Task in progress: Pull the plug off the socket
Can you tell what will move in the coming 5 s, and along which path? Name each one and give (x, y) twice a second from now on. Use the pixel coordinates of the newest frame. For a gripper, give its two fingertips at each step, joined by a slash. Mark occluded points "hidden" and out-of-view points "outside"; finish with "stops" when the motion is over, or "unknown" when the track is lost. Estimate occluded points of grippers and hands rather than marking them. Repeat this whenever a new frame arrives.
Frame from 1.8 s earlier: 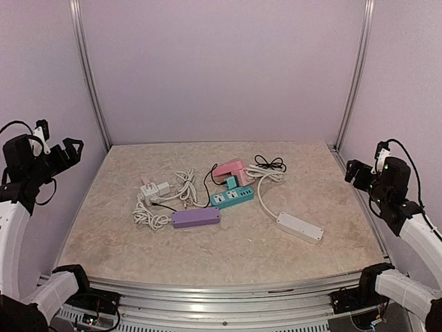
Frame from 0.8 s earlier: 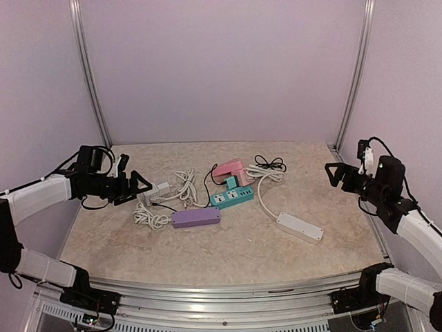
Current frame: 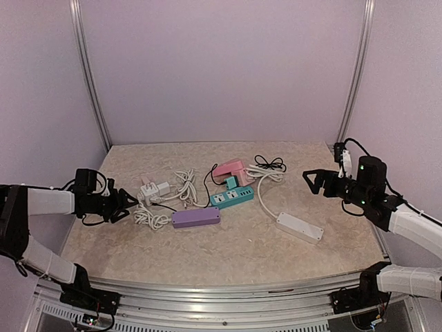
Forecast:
small pink plug: (145, 181) (145, 181) (156, 185) (173, 197) (177, 202) (177, 203) (185, 206) (202, 222) (202, 224) hidden hidden
white cube socket: (150, 192) (150, 192) (162, 197) (180, 208) (185, 213) (184, 213) (192, 216) (213, 231) (215, 232) hidden hidden
white charger plug: (163, 188) (163, 188) (175, 192) (194, 203) (198, 207) (198, 207) (206, 209) (223, 218) (224, 218) hidden hidden
purple power strip: (196, 217) (196, 217) (211, 221) (233, 231) (242, 236) (242, 237) (250, 237) (278, 240) stops
teal power strip: (232, 197) (232, 197) (241, 197) (256, 199) (260, 200) (260, 200) (262, 200) (271, 198) stops
white power strip: (300, 228) (300, 228) (300, 228) (300, 228) (300, 228) (300, 228) (301, 228) (311, 227) stops
bundled white cord: (150, 217) (151, 217) (164, 224) (184, 238) (192, 243) (192, 243) (201, 246) (231, 257) (235, 259) stops
coiled white cord: (185, 187) (185, 187) (196, 190) (214, 199) (220, 203) (220, 203) (226, 204) (237, 208) stops
robot's left gripper: (128, 212)/(137, 201) (135, 206)/(141, 199) (149, 208)/(153, 205) (174, 224)/(178, 221) (165, 224)/(180, 214) (166, 206)/(179, 198) (185, 209)/(198, 203) (204, 225)/(219, 218) (168, 209)/(182, 198) (155, 212)/(170, 200) (154, 212)/(168, 200)
robot's right gripper: (303, 174)/(323, 175) (305, 172)/(324, 174) (303, 172)/(323, 173) (285, 180)/(308, 178) (263, 182)/(286, 184) (249, 183)/(272, 185) (250, 181)/(273, 184) (247, 187)/(272, 189) (211, 204)/(240, 202) (202, 228)/(231, 220) (203, 233)/(230, 223)

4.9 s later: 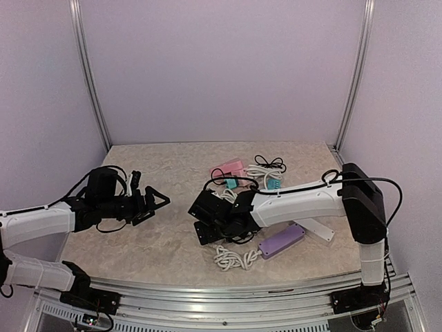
purple power strip: (282, 241) (283, 241) (289, 242) stops
bundled white cord: (235, 259) (236, 259) (242, 253) (246, 247) stops
robot's left gripper: (154, 212)/(169, 200) (152, 215)/(167, 203) (158, 206)/(172, 196) (182, 204)/(196, 196) (196, 212)/(209, 204) (200, 213)/(211, 206) (202, 213)/(212, 206) (206, 211)/(214, 206) stops
robot's right gripper: (202, 232)/(230, 223) (205, 231)/(226, 225) (220, 220)/(242, 214) (219, 219)/(237, 207) (216, 222)/(234, 206) stops

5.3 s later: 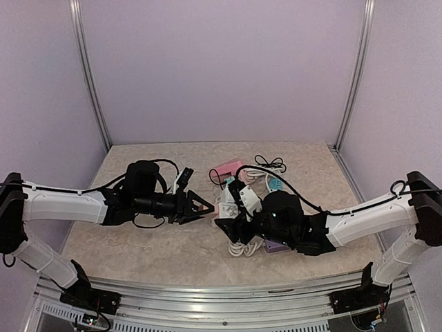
white charger plug: (229, 196) (228, 194) (227, 192) (225, 194) (224, 195) (226, 192) (224, 191) (222, 194) stops
robot's left gripper: (207, 213)/(213, 208) (206, 209)/(213, 205) (206, 208)/(213, 205) (205, 211)/(212, 207) (204, 212)/(210, 208) (204, 208)/(211, 204) (203, 207)/(211, 203) (201, 210)/(209, 206) (199, 212)/(206, 208) stops

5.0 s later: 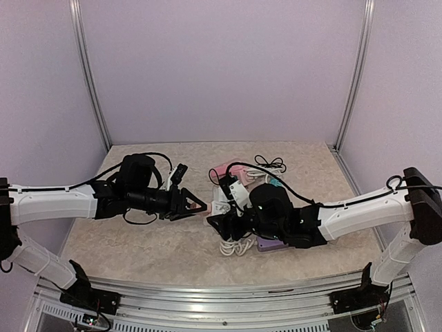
small pink plug: (202, 207) (199, 210) (198, 209) (189, 207) (179, 198) (169, 172) (174, 181) (174, 188) (174, 191) (176, 200) (176, 201)
white cube socket: (221, 209) (219, 212) (218, 210) (221, 207) (222, 207) (226, 205) (226, 205) (227, 205) (227, 206) (228, 211) (231, 211)
white charger plug: (220, 194) (218, 196) (217, 194) (225, 191) (226, 191) (231, 189) (231, 189) (231, 190) (231, 190) (231, 195) (228, 195)
bundled white cord: (236, 245) (236, 247) (234, 247) (237, 243) (238, 242) (241, 241) (242, 242) (242, 242) (242, 243) (244, 244) (246, 241)
robot's left gripper: (198, 211)/(205, 207) (196, 213)/(202, 209) (194, 211)/(200, 207) (188, 212)/(195, 209) (178, 204)/(185, 199) (165, 174)/(172, 169) (173, 182)/(180, 177) (172, 190)/(179, 185) (168, 194)/(180, 187) (164, 191)/(180, 183) (181, 161)/(194, 159)
robot's right gripper: (209, 218)/(228, 205) (209, 220)/(225, 206) (207, 218)/(224, 205) (213, 214)/(231, 202) (214, 213)/(233, 201) (219, 210)/(238, 199) (219, 212)/(238, 200) (219, 212)/(238, 200) (219, 213)/(238, 201) (219, 215)/(237, 202) (221, 222)/(237, 203)

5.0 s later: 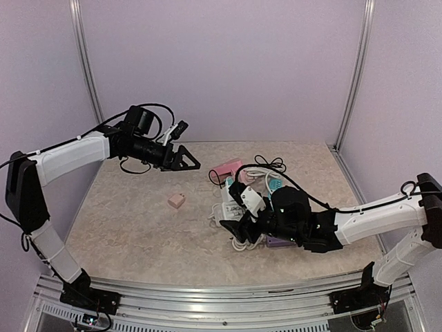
white cube socket: (231, 211) (227, 208) (227, 206) (229, 204) (229, 204) (227, 205) (220, 211) (210, 206) (202, 214) (205, 220) (205, 222)
white charger plug: (228, 195) (229, 191) (226, 187) (226, 185) (226, 185) (227, 187) (225, 194) (219, 190) (217, 200) (220, 208) (220, 208)
purple power strip: (289, 238) (288, 238) (287, 237) (285, 237) (285, 237) (285, 238) (281, 240) (262, 241) (251, 246) (253, 249) (254, 251)
teal power strip: (276, 194) (276, 194) (276, 194) (276, 194) (276, 194) (275, 194) (274, 195) (271, 199) (269, 203) stops
bundled white cord: (247, 241) (244, 239) (241, 237) (240, 235) (240, 235) (240, 238) (233, 242) (212, 235) (201, 241) (203, 248) (203, 249)
coiled white cord: (233, 213) (233, 213) (233, 213) (233, 213) (233, 213) (233, 213) (231, 214) (231, 212) (233, 222) (236, 229) (235, 231)
robot's left gripper: (187, 167)/(199, 167) (202, 192)/(212, 189) (210, 202)/(222, 196) (213, 208)/(225, 201) (216, 207)/(225, 202) (217, 207)/(225, 202) (211, 210)/(220, 206) (198, 197)/(206, 201) (196, 201)/(200, 210) (201, 208)/(204, 218) (201, 209)/(204, 219)
robot's right gripper: (221, 222)/(237, 202) (217, 218)/(234, 199) (215, 214)/(233, 196) (215, 212)/(234, 194) (215, 212)/(234, 194) (216, 213)/(234, 195) (227, 193)/(253, 175) (238, 183)/(254, 169) (238, 187)/(246, 172) (229, 209)/(230, 197) (221, 209)/(221, 202)

